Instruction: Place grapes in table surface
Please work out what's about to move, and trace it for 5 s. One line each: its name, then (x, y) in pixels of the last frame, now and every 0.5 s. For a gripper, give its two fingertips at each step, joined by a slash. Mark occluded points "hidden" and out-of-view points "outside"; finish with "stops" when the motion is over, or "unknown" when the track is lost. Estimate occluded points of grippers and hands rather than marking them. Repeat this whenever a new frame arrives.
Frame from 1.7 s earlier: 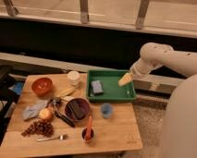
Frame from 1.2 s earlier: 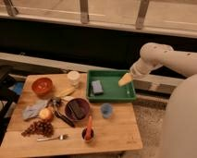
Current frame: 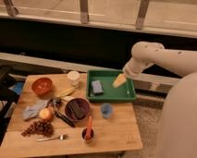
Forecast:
robot's right gripper: (116, 86)/(130, 75) (99, 92)/(111, 78) (93, 97)/(104, 80) (83, 98)/(94, 82) (68, 102)/(78, 84) (64, 105)/(74, 87) (59, 107)/(69, 89) (49, 113)/(58, 95) (46, 120)/(55, 102) (47, 123)/(57, 105) (47, 125)/(56, 108)

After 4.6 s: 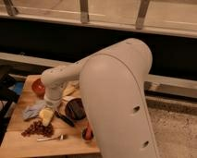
bunch of dark red grapes: (39, 129) (39, 129) (39, 129) (39, 129) (39, 129) (39, 129) (38, 129) (38, 129) (46, 119) (49, 115) (44, 122)
robot's right gripper: (47, 123)/(56, 105) (47, 126)/(57, 109) (45, 129)/(55, 112) (43, 131)/(53, 114) (40, 134)/(49, 118) (38, 136)/(49, 121) (41, 132)/(47, 125) (44, 128)/(46, 125) (49, 118)/(51, 114) (52, 114)/(55, 110) (47, 120)/(49, 116)

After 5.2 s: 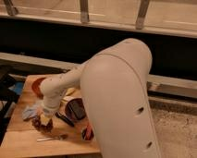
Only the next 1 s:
bunch of dark red grapes: (42, 124) (43, 125) (47, 127)
robot's right gripper: (46, 122)/(49, 117) (43, 128)/(52, 114) (43, 128)/(54, 112)

